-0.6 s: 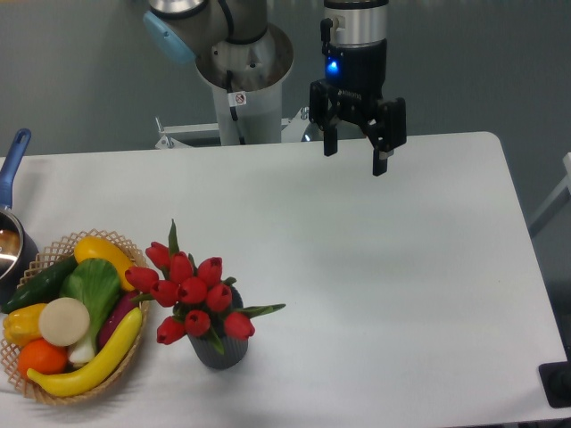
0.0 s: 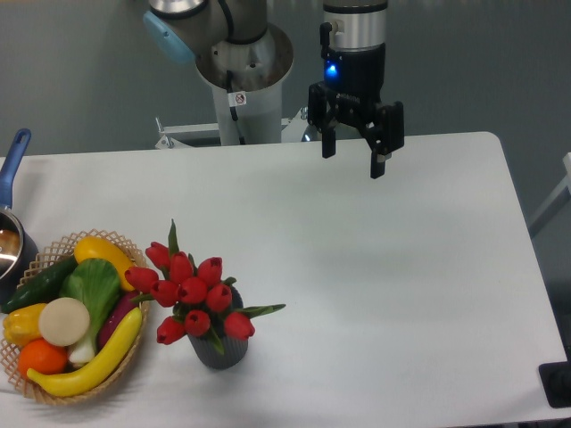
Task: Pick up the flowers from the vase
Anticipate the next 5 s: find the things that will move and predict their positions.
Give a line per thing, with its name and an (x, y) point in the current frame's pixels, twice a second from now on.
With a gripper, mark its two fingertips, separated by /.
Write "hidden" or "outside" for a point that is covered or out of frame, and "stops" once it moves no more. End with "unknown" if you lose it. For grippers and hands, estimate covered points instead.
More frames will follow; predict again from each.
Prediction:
gripper: (375, 176)/(330, 157) (358, 184)/(306, 166) (335, 194)/(283, 174) (294, 230)/(245, 201) (271, 262)/(226, 228) (250, 287)/(208, 249) (233, 306)/(193, 265) (229, 314)/(190, 273) (219, 325)/(182, 283) (209, 318)/(184, 291) (206, 312)/(184, 289)

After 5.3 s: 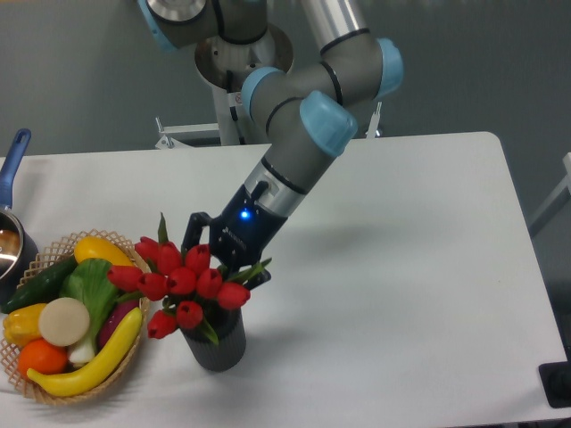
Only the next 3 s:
red tulip bouquet: (186, 286) (188, 265) (195, 257) (201, 252) (213, 247) (249, 245) (280, 245)
gripper: (205, 309)/(184, 287) (206, 288)/(180, 265) (211, 284)/(181, 260) (212, 281)/(182, 258) (222, 276)/(191, 254) (250, 277)/(217, 256) (328, 274)/(294, 256)

